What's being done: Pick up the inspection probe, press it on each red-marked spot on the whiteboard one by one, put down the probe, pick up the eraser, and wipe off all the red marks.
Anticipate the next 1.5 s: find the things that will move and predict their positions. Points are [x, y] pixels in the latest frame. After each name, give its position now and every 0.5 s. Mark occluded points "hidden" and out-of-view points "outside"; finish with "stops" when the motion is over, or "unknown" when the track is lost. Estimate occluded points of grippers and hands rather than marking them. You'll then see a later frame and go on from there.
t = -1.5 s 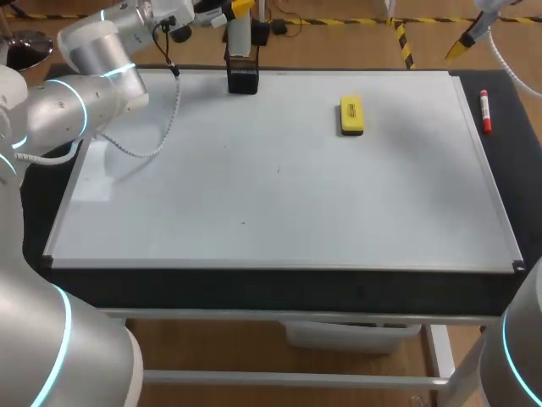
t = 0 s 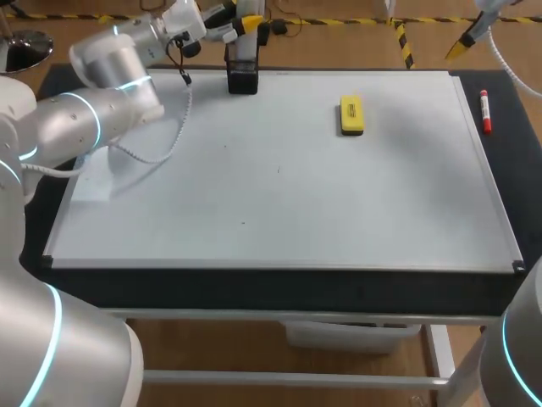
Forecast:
white and grey inspection probe: [245, 25] [246, 32] [246, 39] [242, 47]
robot's left gripper: [252, 9] [252, 16] [253, 21] [253, 22]

